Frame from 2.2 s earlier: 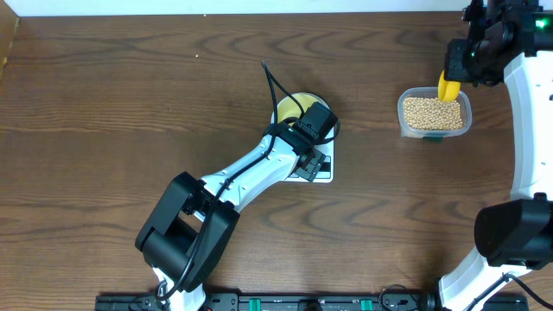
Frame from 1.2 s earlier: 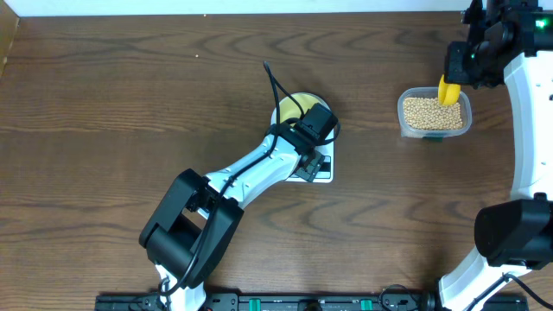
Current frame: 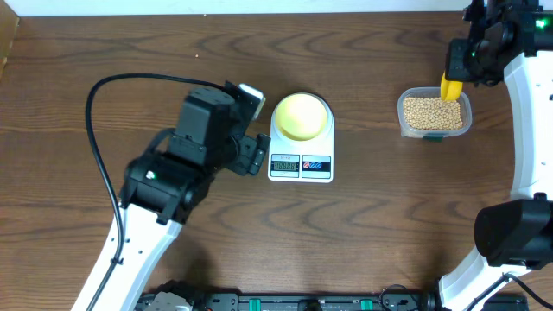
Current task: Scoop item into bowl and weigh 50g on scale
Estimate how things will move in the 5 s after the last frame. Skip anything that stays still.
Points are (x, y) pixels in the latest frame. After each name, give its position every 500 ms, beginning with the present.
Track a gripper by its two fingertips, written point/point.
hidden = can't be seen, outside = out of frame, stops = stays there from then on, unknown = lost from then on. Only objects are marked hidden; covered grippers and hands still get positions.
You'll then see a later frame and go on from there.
yellow plastic scoop: (451, 86) (452, 83) (452, 77) (452, 83) (452, 94) (451, 104) (452, 113) (441, 116) (435, 114) (434, 109) (439, 98)
robot's right gripper: (459, 69)/(459, 69) (459, 67)/(459, 67) (459, 62)/(459, 62) (459, 68)/(459, 68) (456, 74)/(456, 74) (454, 80)/(454, 80) (456, 100)/(456, 100) (437, 109)/(437, 109) (433, 109)/(433, 109) (447, 106)/(447, 106) (464, 99)/(464, 99)

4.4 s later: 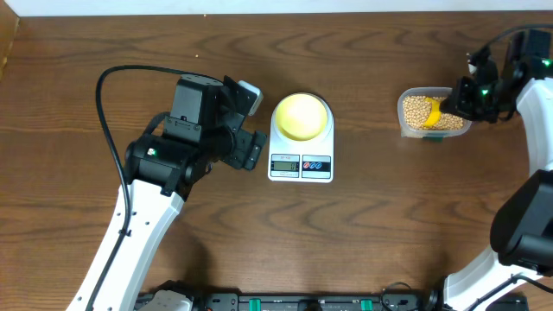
yellow plastic scoop: (433, 111) (438, 100) (439, 92) (419, 82) (384, 76) (350, 76) (326, 83) (313, 88) (312, 90) (302, 96) (299, 95)
robot's right gripper: (443, 107)/(443, 107) (462, 101)/(462, 101) (462, 93)/(462, 93) (444, 86)/(444, 86) (404, 76)/(404, 76) (368, 74)/(368, 74) (340, 82)/(340, 82) (332, 88)/(332, 88) (333, 91)/(333, 91) (319, 97)/(319, 97) (319, 97)/(319, 97)

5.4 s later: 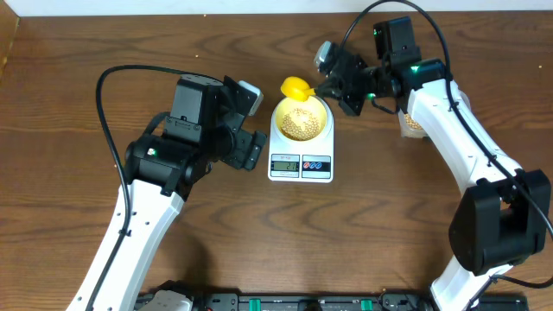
yellow plastic scoop: (298, 89) (340, 32) (417, 84) (465, 116) (463, 115) (451, 117) (436, 115) (430, 113) (425, 112) (428, 112) (443, 110)
robot's right gripper: (318, 89)/(318, 89) (362, 39)/(362, 39) (447, 75)/(447, 75) (476, 105)/(476, 105) (462, 104)/(462, 104) (454, 109)/(454, 109) (430, 116)/(430, 116) (426, 113)/(426, 113) (427, 115)/(427, 115) (437, 116)/(437, 116) (462, 117)/(462, 117)

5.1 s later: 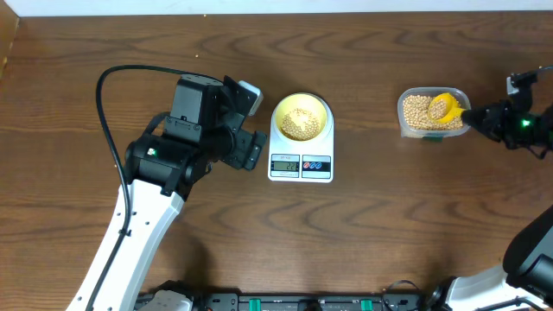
yellow plastic scoop: (447, 109) (447, 95) (415, 79) (375, 75) (331, 80) (320, 86) (317, 93) (313, 99) (309, 86) (316, 58) hidden
robot's right gripper: (465, 115)/(465, 115) (476, 106)/(476, 106) (446, 86)/(446, 86) (387, 79)/(387, 79) (350, 86)/(350, 86) (340, 93)/(340, 93) (330, 107)/(330, 107) (333, 105)/(333, 105) (331, 94)/(331, 94) (337, 66)/(337, 66) (398, 41)/(398, 41)

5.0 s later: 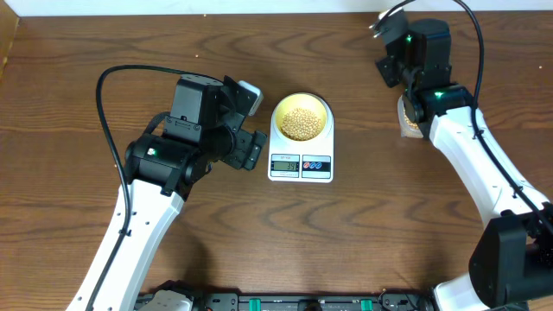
yellow plastic scoop: hidden hidden hidden hidden hidden hidden (419, 111) (424, 111) (430, 112) stops
robot's right gripper: (398, 41)/(398, 41) (428, 69)/(428, 69) (431, 90)/(431, 90) (449, 106)/(449, 106) (445, 113)/(445, 113) (425, 115)/(425, 115) (420, 124)/(420, 124) (428, 123)/(428, 123) (436, 121)/(436, 121) stops

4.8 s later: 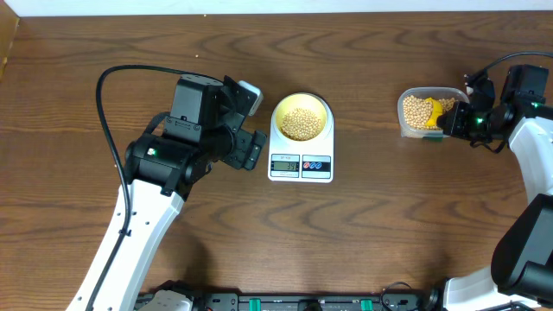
yellow plastic scoop: (434, 112) (434, 112) (434, 112) (437, 112) (440, 110) (442, 105) (443, 101) (424, 92) (400, 82) (365, 78) (328, 84)
robot's right gripper: (440, 121)/(440, 121) (440, 121)/(440, 121) (441, 119)/(441, 119) (443, 119)/(443, 119) (448, 117)/(448, 117) (454, 113)/(454, 113) (459, 110)/(459, 110) (455, 106)/(455, 106) (429, 93)/(429, 93) (383, 85)/(383, 85) (342, 92)/(342, 92)

